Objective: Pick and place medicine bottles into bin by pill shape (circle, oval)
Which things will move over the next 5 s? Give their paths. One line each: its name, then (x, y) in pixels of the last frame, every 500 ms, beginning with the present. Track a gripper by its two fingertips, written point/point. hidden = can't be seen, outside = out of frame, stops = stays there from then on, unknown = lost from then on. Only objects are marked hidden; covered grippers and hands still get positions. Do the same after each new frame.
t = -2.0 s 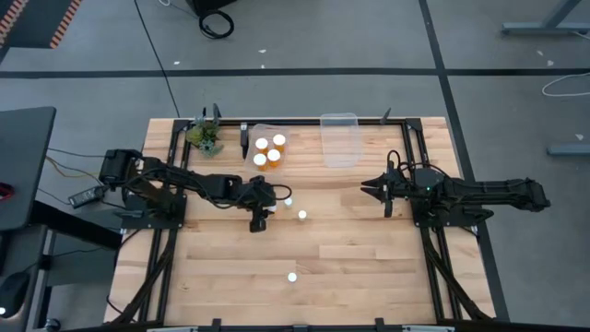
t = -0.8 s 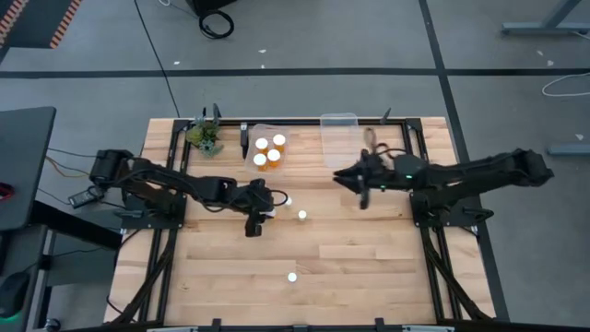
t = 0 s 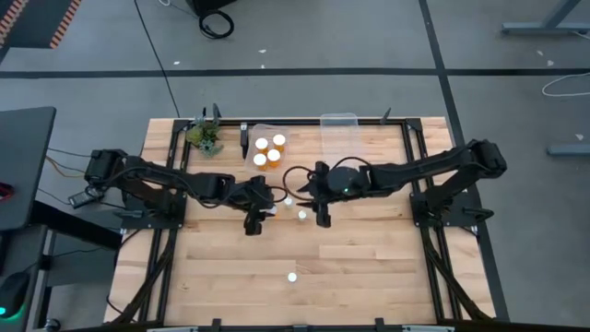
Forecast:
small amber pill bottle with white cap: (273, 211) (279, 214) (283, 213) stops
robot's left gripper: (275, 207)/(275, 215) (279, 212)/(278, 220) (280, 210)/(279, 219) (282, 208)/(281, 217) (283, 208)/(282, 217) (283, 208)/(282, 217) (286, 208)/(285, 216) stops
robot's right gripper: (297, 205)/(297, 192) (293, 213)/(295, 201) (290, 217)/(292, 205) (288, 220)/(290, 208) (288, 218)/(290, 206) stops

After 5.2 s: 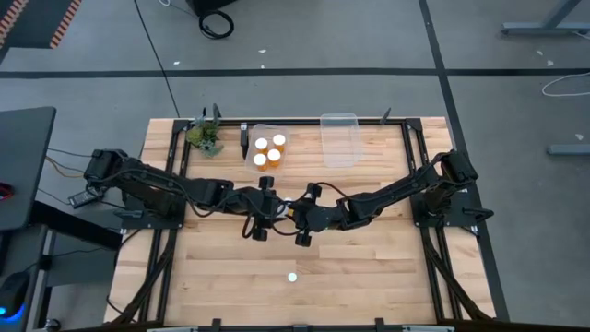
small amber pill bottle with white cap: (288, 211) (290, 208) (293, 205) (291, 201) (286, 202) (283, 204) (283, 206) (284, 207) (286, 207) (294, 198) (300, 179)
robot's left gripper: (288, 205)/(286, 219) (283, 199)/(282, 215) (273, 199)/(272, 214) (275, 201)/(275, 216) (277, 189)/(279, 204) (279, 186)/(281, 202) (280, 189)/(281, 205) (280, 190)/(281, 206) (280, 190)/(281, 206) (279, 193)/(280, 208) (271, 194)/(271, 205)
robot's right gripper: (286, 215)/(288, 207) (287, 214)/(289, 207) (293, 206)/(295, 198) (291, 199)/(293, 191) (281, 204)/(283, 196) (279, 208)/(280, 200) (279, 210)/(280, 201) (280, 211)/(281, 202) (281, 210)/(282, 202) (289, 201)/(290, 193) (297, 181)/(299, 173)

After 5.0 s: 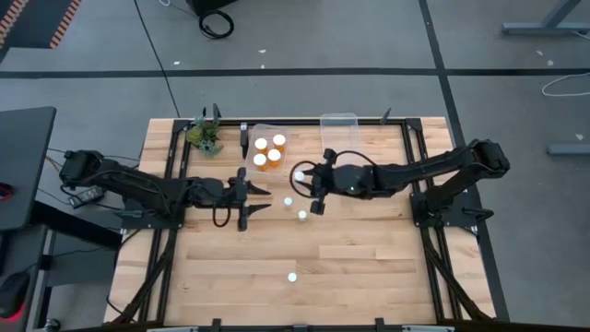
small amber pill bottle with white cap: (300, 179) (311, 157) (322, 137) (328, 127) (328, 126) (327, 125) (327, 128) (327, 130) (328, 131) (331, 132) (334, 136)
robot's left gripper: (271, 194)/(271, 205) (269, 190)/(270, 198) (267, 168)/(268, 175) (265, 158)/(268, 164) stops
robot's right gripper: (297, 181)/(299, 173) (306, 158)/(309, 151) (320, 139)/(323, 133) (327, 131)/(330, 126) (323, 129)/(327, 124) (325, 128)/(328, 123) (325, 132)/(328, 127) (325, 133)/(329, 129) (324, 132)/(329, 128) (329, 133)/(334, 129) (329, 137)/(334, 133)

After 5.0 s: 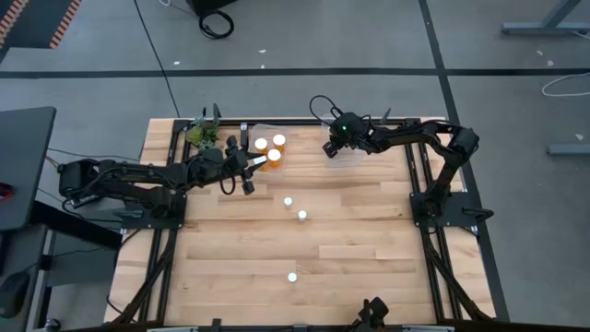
robot's right gripper: (329, 137)/(334, 133) (328, 138)/(334, 133) (328, 139)/(334, 133) (328, 138)/(334, 133) (327, 140)/(333, 134) (326, 138)/(334, 130) (327, 133)/(336, 124) (311, 151)/(317, 140) (295, 180)/(299, 168) (286, 200)/(287, 187) (279, 207)/(280, 194)

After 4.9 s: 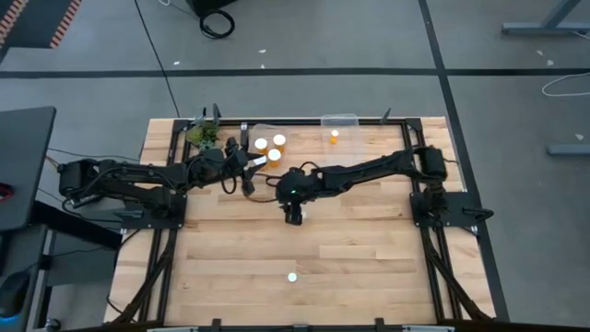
robot's left gripper: (264, 155)/(267, 163) (264, 155)/(267, 163) (263, 156)/(266, 163) (254, 147)/(258, 153) stops
robot's right gripper: (280, 208)/(281, 195) (280, 207)/(280, 193) (284, 207)/(284, 194) (285, 207)/(285, 196) (286, 206)/(286, 196) (286, 205)/(286, 197) (287, 201)/(288, 193) (291, 191)/(291, 182) (296, 172)/(297, 163) (308, 158)/(309, 150) (315, 152)/(317, 144)

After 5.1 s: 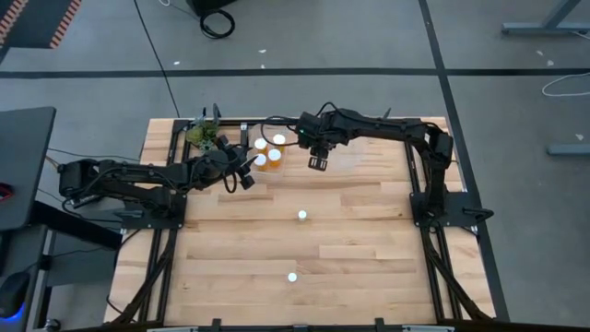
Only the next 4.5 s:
robot's right gripper: (316, 151)/(318, 143) (325, 142)/(328, 135) (327, 139)/(331, 132) (327, 152)/(330, 145) (328, 152)/(332, 145) (326, 151)/(331, 143) (325, 144)/(330, 136) (313, 154)/(317, 144) (298, 180)/(299, 170) (292, 200)/(292, 189)

